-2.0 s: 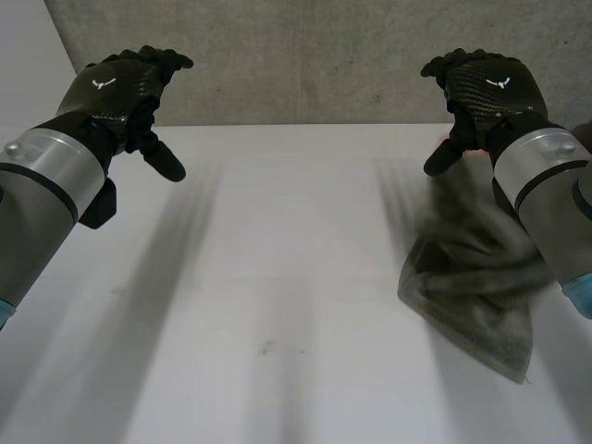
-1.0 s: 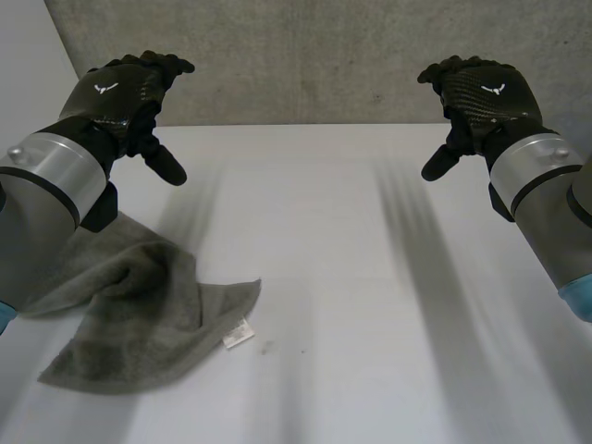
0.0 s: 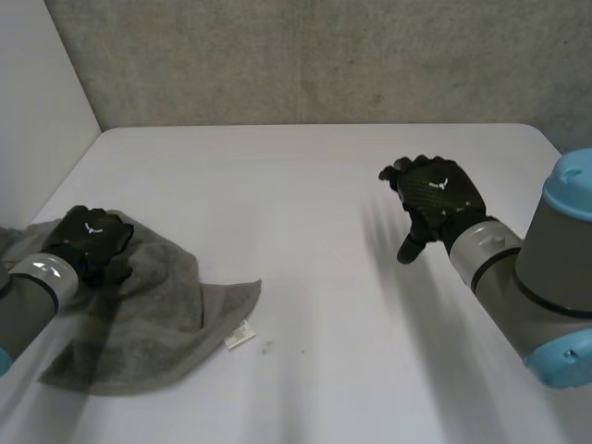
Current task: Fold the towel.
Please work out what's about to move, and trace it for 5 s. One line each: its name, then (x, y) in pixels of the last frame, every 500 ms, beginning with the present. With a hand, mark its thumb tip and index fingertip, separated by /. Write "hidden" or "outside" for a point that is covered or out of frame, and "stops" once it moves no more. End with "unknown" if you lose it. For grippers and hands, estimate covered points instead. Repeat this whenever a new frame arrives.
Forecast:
gray towel: (123, 301) (199, 254) (257, 287) (257, 287) (254, 280) (253, 240) (297, 197) (313, 266) stops
left robot hand: (126, 273)/(130, 229) (239, 148)/(245, 116) (243, 262)/(261, 175) (175, 266)/(197, 192) (151, 267)/(172, 210) (152, 213)/(163, 177) (158, 187)/(167, 149) (170, 324)/(189, 270) (190, 239)/(209, 181) (203, 296)/(218, 255) (182, 277)/(194, 249)
right robot hand: (403, 258)/(382, 176) (418, 261)/(394, 179) (438, 241)/(417, 159) (339, 312)/(305, 225) (282, 357)/(239, 283) (336, 241)/(311, 196) (458, 158)/(438, 116) (483, 301)/(442, 242) (438, 276)/(411, 208) (435, 318)/(404, 253) (429, 320)/(400, 254)

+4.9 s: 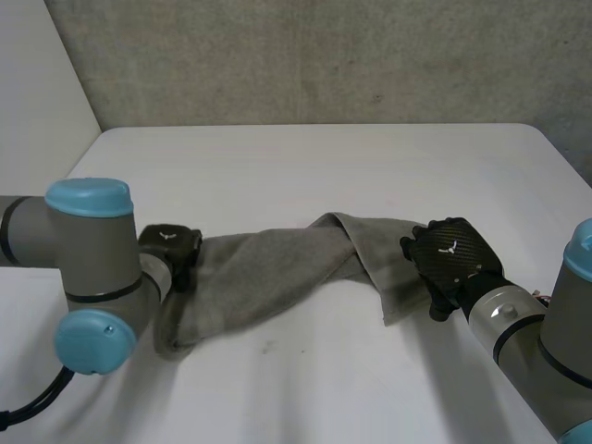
gray towel: (311, 268) (309, 264) (307, 260) (306, 249) (308, 201) (309, 169) (306, 202) (303, 236) (306, 230) (311, 233) (315, 263)
left robot hand: (186, 284)/(197, 256) (172, 255)/(183, 225) (169, 252)/(180, 221) (159, 252)/(169, 221) (137, 212)/(146, 183) (121, 188)/(129, 160) (127, 223)/(135, 196) (132, 259)/(142, 231) (132, 260)/(141, 232) (130, 251)/(140, 223) (130, 229)/(140, 205)
right robot hand: (438, 315)/(406, 251) (404, 326)/(387, 265) (427, 290)/(413, 257) (478, 239)/(461, 205) (488, 201)/(472, 167) (493, 184)/(476, 149) (473, 249)/(453, 210) (453, 314)/(429, 271) (486, 314)/(466, 277) (515, 282)/(496, 246) (516, 234)/(489, 204)

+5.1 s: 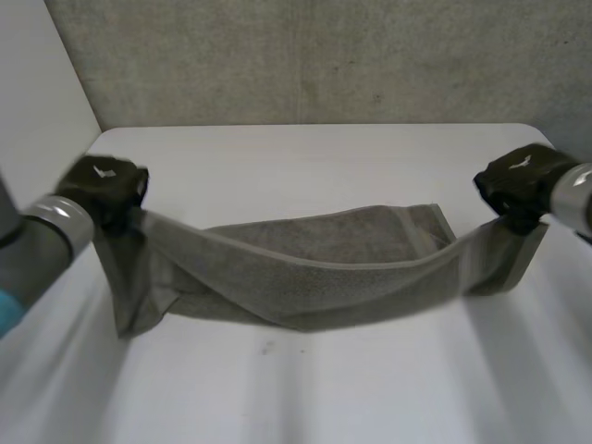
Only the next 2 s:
gray towel: (316, 269) (305, 42) (303, 197) (316, 237) (324, 261)
left robot hand: (130, 225)/(140, 202) outside (148, 220)/(154, 192) (132, 254)/(146, 227) (123, 275)/(142, 248)
right robot hand: (516, 225)/(487, 196) outside (456, 238)/(435, 202) (512, 267)/(479, 231) (546, 285)/(505, 248)

